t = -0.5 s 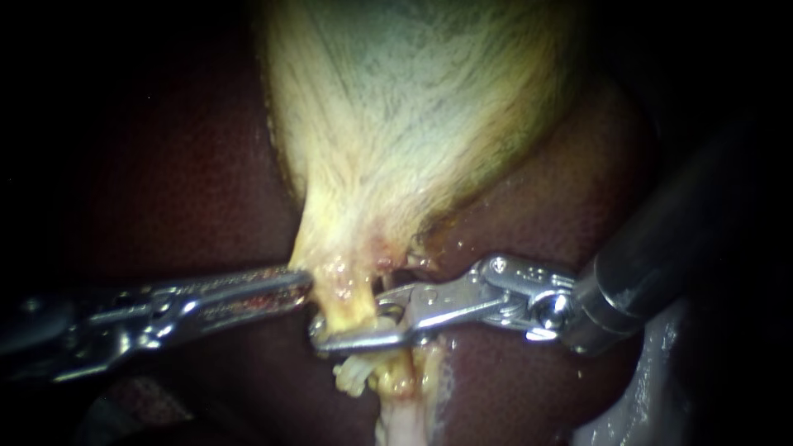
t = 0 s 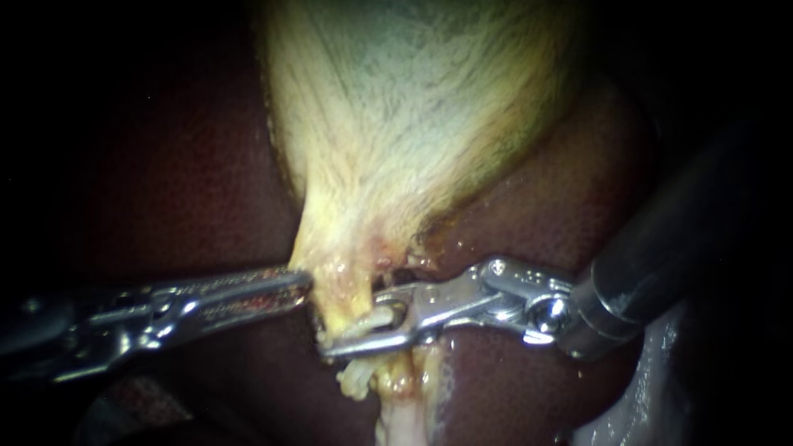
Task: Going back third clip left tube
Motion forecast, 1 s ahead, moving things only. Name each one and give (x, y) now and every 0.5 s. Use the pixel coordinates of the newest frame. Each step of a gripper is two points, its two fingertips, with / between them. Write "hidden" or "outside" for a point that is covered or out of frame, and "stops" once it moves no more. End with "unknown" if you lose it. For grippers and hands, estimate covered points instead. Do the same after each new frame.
right gripper: (325, 354)/(326, 310) (371, 343)/(367, 280) (439, 336)/(420, 269)

